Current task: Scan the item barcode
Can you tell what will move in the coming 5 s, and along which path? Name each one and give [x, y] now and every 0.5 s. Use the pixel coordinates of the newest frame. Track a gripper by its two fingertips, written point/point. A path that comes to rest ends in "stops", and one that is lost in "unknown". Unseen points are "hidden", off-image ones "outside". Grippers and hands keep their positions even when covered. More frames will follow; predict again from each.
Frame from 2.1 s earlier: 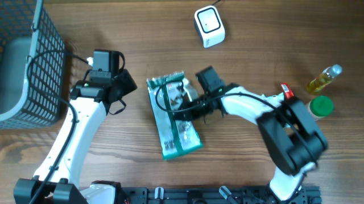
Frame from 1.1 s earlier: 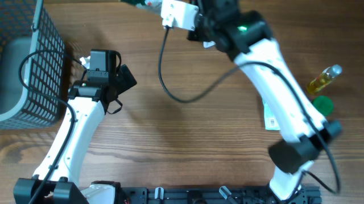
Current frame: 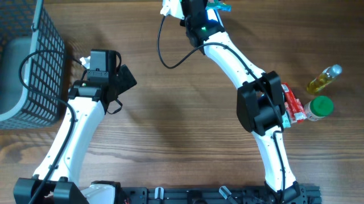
green and white 3M packet: [202, 2] [195, 4] [202, 16] [239, 59] [247, 90] [240, 97] [238, 100] stops
robot's right gripper: [190, 2]/[190, 1] [188, 15]/[188, 14] [193, 17]/[193, 16] [245, 54]/[246, 54] [244, 93]/[258, 94] [241, 89]/[269, 91] [233, 40]/[259, 43] [232, 33]/[259, 36] [249, 5]/[281, 9] [338, 22]/outside [357, 108]/outside

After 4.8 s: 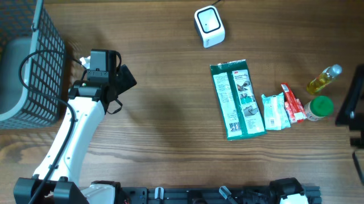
robot's left gripper: [102, 91]/[127, 77] [102, 91]/[127, 77] [102, 91]/[126, 77] [102, 91]/[126, 77] [102, 91]/[126, 77] [102, 91]/[126, 77] [98, 87]/[123, 72] [56, 118]/[84, 99] [56, 142]/[82, 127] [42, 114]/[69, 115] [69, 100]/[96, 106]
robot's right gripper: outside [344, 121]/outside [285, 113]/[332, 104] [252, 106]/[286, 97] [245, 112]/[276, 102] stops

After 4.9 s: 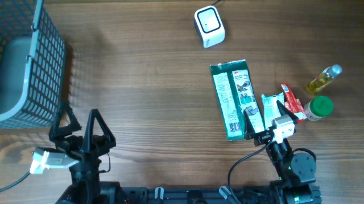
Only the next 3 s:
robot's left gripper: [66, 101]/[93, 108] [82, 99]/[106, 101] [96, 104]/[119, 101] [100, 109]/[127, 107] stops

